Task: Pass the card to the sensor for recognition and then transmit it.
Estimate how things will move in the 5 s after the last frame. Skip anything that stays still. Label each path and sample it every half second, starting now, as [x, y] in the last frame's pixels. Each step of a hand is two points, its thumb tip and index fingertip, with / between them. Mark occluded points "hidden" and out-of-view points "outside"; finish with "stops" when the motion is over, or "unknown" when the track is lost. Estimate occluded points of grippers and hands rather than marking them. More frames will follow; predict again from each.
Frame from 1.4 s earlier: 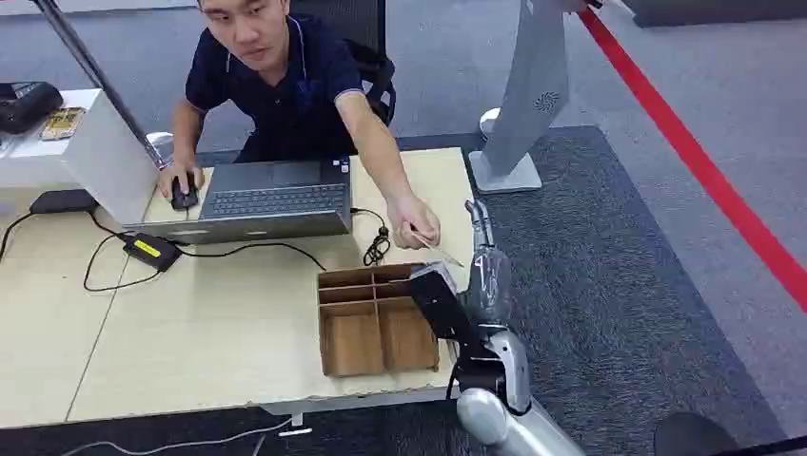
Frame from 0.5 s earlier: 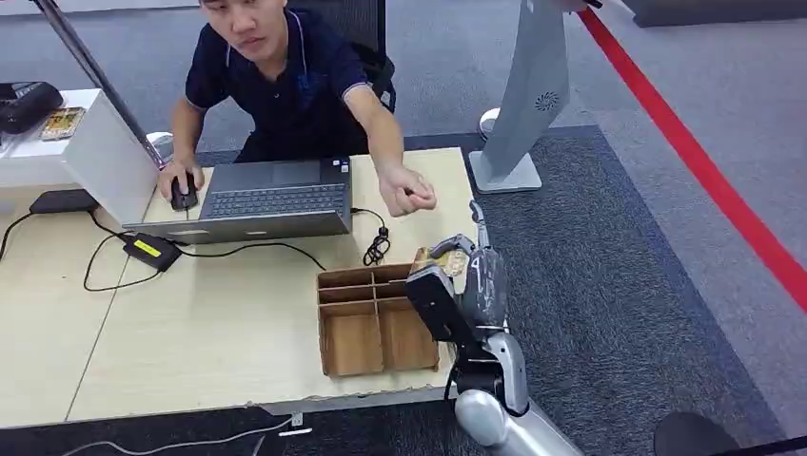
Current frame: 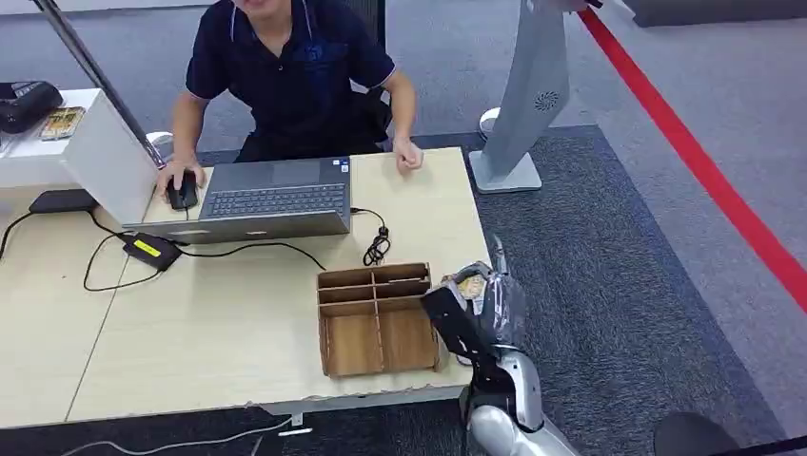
gold card: [464, 290] [472, 304] [481, 319] [470, 329] [451, 331] [453, 296] [491, 244] [468, 222] [434, 212] [406, 200] [396, 180]
black smartphone: hidden hidden hidden hidden [279, 87] [322, 102] [314, 122] [328, 134] [330, 136] [329, 134] [326, 123]
human hand on the left: [200, 184]/[177, 189] outside outside outside [283, 85]/[283, 103] [316, 77]/[318, 101] [311, 106]/[322, 123] [329, 117]/[328, 132] [329, 118]/[325, 132] [324, 117]/[324, 130] [318, 113]/[334, 126]
human hand on the right: [403, 163]/[415, 166] [395, 145]/[405, 148] [387, 128]/[395, 131] [343, 103]/[345, 111] [312, 82]/[304, 101] [328, 78]/[320, 103] [383, 111]/[377, 129] [418, 166]/[436, 181] [400, 171]/[421, 194] [378, 161]/[395, 188] [383, 139]/[394, 152]
robot hand: [453, 290]/[449, 280] [463, 305]/[461, 295] [473, 321]/[473, 311] [462, 331]/[462, 322] [444, 333]/[442, 323] [449, 298]/[444, 286] [490, 250]/[483, 234] [470, 230]/[462, 212] [437, 227]/[443, 195] [408, 233]/[430, 181] [393, 266]/[415, 183]

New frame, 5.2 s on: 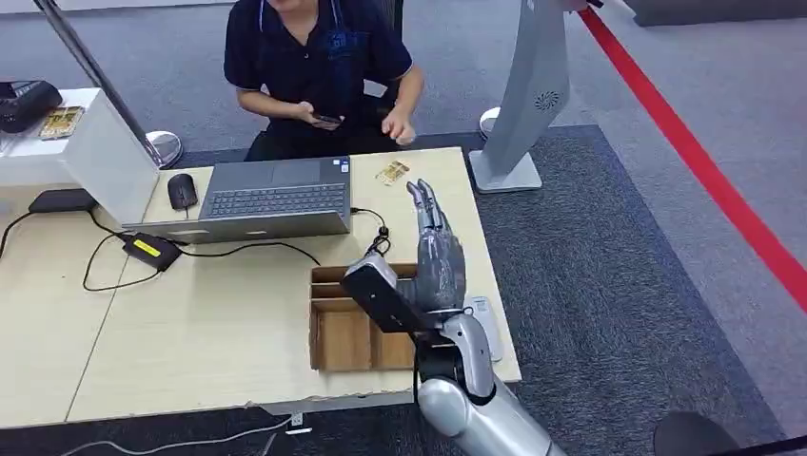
black smartphone: [325, 118] [330, 115] [335, 112] [336, 110] [335, 110] [339, 111] [342, 111] [346, 110] [349, 111] [350, 114] [352, 118]
human hand on the left: [315, 111]/[338, 125] [317, 108]/[336, 126] [318, 106]/[335, 127] [323, 110]/[338, 124] [334, 109]/[343, 127] [304, 43]/[322, 52] [275, 6]/[303, 1] [299, 62]/[323, 66] [328, 113]/[346, 130] [332, 110]/[345, 130] [337, 107]/[344, 131]
human hand on the right: [385, 130]/[393, 137] [364, 115]/[375, 128] [344, 99]/[357, 118] [335, 95]/[344, 116] [335, 95]/[340, 118] [346, 92]/[349, 115] [355, 91]/[356, 114] [357, 96]/[352, 118] [360, 101]/[351, 121] [361, 103]/[357, 123] [362, 104]/[363, 124]
robot hand: [387, 280]/[410, 184] [388, 283]/[409, 194] [389, 286]/[409, 205] [391, 290]/[408, 214] [388, 299]/[403, 222] [388, 302]/[401, 225] [390, 301]/[403, 227] stops

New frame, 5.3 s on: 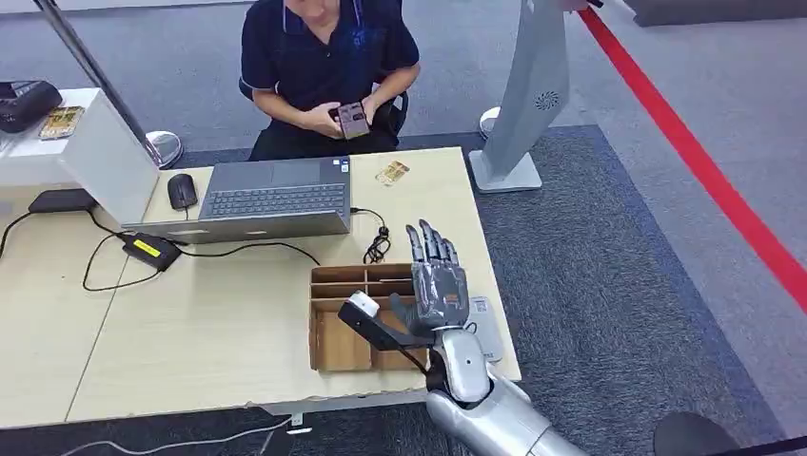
robot hand: [393, 296]/[409, 225] [393, 298]/[409, 227] [394, 299]/[410, 229] [395, 299]/[410, 229] [393, 297]/[410, 229] [395, 295]/[410, 227] [396, 291]/[407, 232] [396, 290]/[409, 229] [397, 289]/[406, 237] stops

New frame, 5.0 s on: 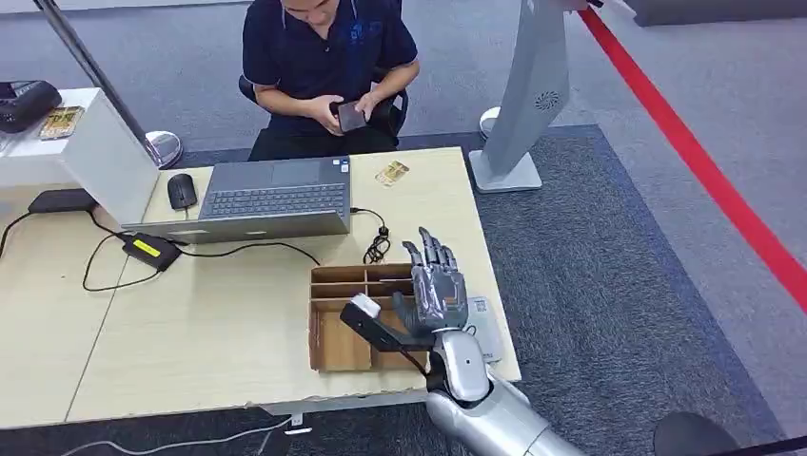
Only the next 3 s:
gold card: [400, 282] [400, 282] [400, 282] [404, 277] [441, 257] [530, 204] [562, 199]
black smartphone: [351, 116] [349, 115] [351, 116] [279, 97] [154, 55] hidden hidden
human hand on the left: [343, 98]/[340, 130] [345, 98]/[340, 131] [343, 99]/[340, 130] [278, 84]/[272, 112] [178, 55]/[156, 74] outside outside
human hand on the right: [356, 108]/[366, 121] [362, 105]/[364, 121] [363, 105]/[366, 121] [351, 95]/[345, 128] [343, 96]/[336, 135] [365, 111]/[373, 136] [445, 136]/[463, 144]
robot hand: [397, 293]/[405, 243] [397, 295]/[405, 246] [403, 285]/[405, 272] [408, 281]/[407, 267] [448, 257]/[441, 244] [560, 207]/[545, 195] [604, 207]/[585, 193]

